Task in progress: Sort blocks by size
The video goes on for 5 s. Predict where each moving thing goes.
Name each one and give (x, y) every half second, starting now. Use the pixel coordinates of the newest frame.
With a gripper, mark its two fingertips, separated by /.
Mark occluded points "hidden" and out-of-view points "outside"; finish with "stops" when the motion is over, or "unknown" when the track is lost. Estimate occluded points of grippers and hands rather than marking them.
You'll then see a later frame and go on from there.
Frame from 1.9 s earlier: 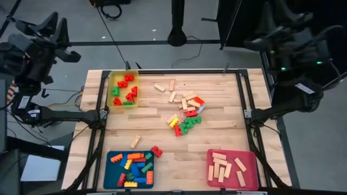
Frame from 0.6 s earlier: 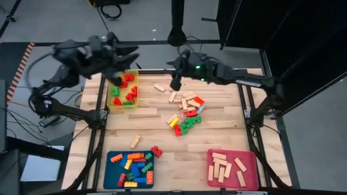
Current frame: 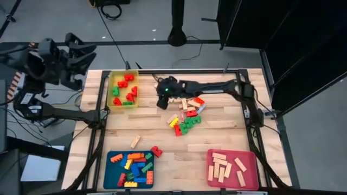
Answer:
robot's left gripper: (98, 46)/(98, 53) (114, 45)/(115, 52) (131, 42)/(135, 47) (143, 35)/(147, 39) (144, 44)/(147, 48) (118, 28)/(121, 34) outside outside/(18, 3) (128, 50)/(130, 56) (149, 47)/(152, 51) (150, 48)/(152, 52)
robot's right gripper: (158, 95)/(160, 89) (163, 87)/(169, 79) (166, 87)/(170, 80) (167, 88)/(171, 83) (168, 94)/(171, 87) (162, 74)/(165, 66) outside (274, 7)/outside (194, 83)/(196, 76) (190, 94)/(191, 89) (190, 107)/(191, 101)

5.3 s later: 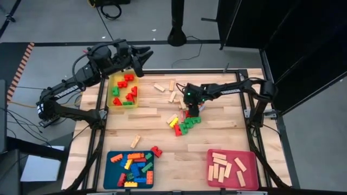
wooden block with blue side: (201, 109) (202, 109) (202, 109) (202, 109) (202, 109) (202, 109) hidden hidden hidden hidden (214, 165)
robot's left gripper: (150, 48)/(152, 52) (151, 50)/(153, 53) (146, 58)/(146, 63) (134, 61)/(133, 66) (138, 61)/(138, 66) (141, 58)/(141, 63) (151, 59)/(152, 64) (155, 59)/(156, 63) (156, 63)/(157, 67) stops
robot's right gripper: (189, 108)/(190, 103) (188, 103)/(189, 99) (199, 119)/(200, 115) (216, 163)/(217, 159) (221, 173)/(224, 162) (206, 111)/(208, 102) (205, 113)/(202, 107) (201, 113)/(200, 111) (207, 126)/(207, 124) (223, 167)/(223, 164) (220, 168)/(222, 158)

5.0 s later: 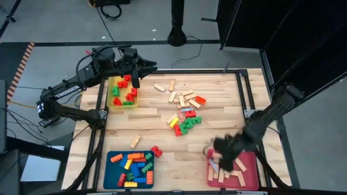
orange toy brick: (200, 100) (200, 100) (200, 100) (199, 98) (192, 98) (161, 126) (137, 153) (144, 169) (145, 176) stops
robot's left gripper: (156, 63)/(157, 68) (156, 64)/(156, 68) (156, 66)/(156, 71) (156, 67)/(156, 71) (147, 64)/(146, 69) (137, 63)/(137, 68) (135, 59)/(136, 64) (137, 60)/(137, 65) (138, 64)/(139, 69) (138, 68)/(138, 72) (139, 67)/(139, 72)
robot's right gripper: (218, 164)/(220, 154) (205, 101)/(208, 93) (200, 103)/(204, 94) (201, 104)/(203, 100) (196, 97)/(199, 93) (158, 128)/(159, 122) (137, 157)/(134, 153) (145, 167)/(139, 160) (169, 129)/(168, 120) (195, 127)/(194, 118) (199, 124)/(199, 116)

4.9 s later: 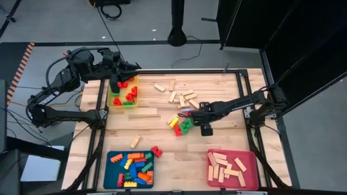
green toy brick: hidden hidden hidden hidden (148, 101) (125, 97) (117, 97) stops
robot's right gripper: (201, 125)/(201, 116) (196, 124)/(195, 116) (196, 121)/(196, 118) (191, 117)/(192, 114) (149, 101)/(150, 98) (126, 97)/(127, 95) (141, 96)/(144, 87) (180, 100)/(184, 93) (179, 100)/(185, 96) (180, 101)/(184, 97) (181, 102)/(187, 98)

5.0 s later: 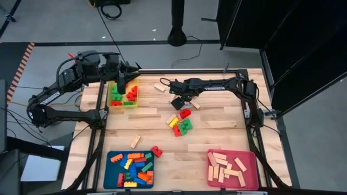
plain wooden block: hidden hidden hidden (187, 92) (187, 92) (187, 92) (187, 92) (187, 92) (187, 92) hidden (186, 83)
robot's left gripper: (138, 69)/(140, 74) (138, 69)/(140, 74) (137, 67)/(139, 71) (144, 71)/(146, 75) (153, 77)/(153, 81) (155, 83)/(154, 88) (155, 81)/(155, 86) (155, 78)/(155, 83) stops
robot's right gripper: (181, 102)/(187, 98) (184, 104)/(188, 101) (187, 107)/(189, 104) (215, 156)/(217, 152) (225, 174)/(228, 167) (215, 143)/(222, 134) (195, 95)/(199, 86) (194, 93)/(196, 86) (192, 97)/(195, 90) (194, 99)/(195, 97) (199, 109)/(200, 107)

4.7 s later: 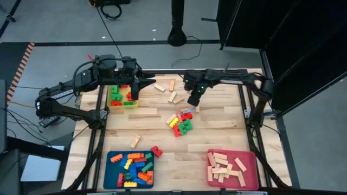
robot's left gripper: (155, 76)/(155, 81) (156, 79)/(156, 84) (156, 81)/(156, 86) (156, 81)/(156, 86) (156, 80)/(156, 85) (156, 78)/(156, 83) (156, 75)/(156, 80) (159, 82)/(160, 87) (169, 95)/(169, 100) (161, 85)/(163, 93) (158, 83)/(159, 90)
robot's right gripper: (194, 97)/(195, 95) (212, 135)/(213, 132) (228, 179)/(229, 176) (221, 161)/(228, 152) (196, 101)/(205, 99) (195, 105)/(204, 104) (199, 108)/(202, 108) (198, 124)/(201, 122) (232, 170)/(235, 167) (233, 169)/(242, 158) (232, 167)/(239, 157)

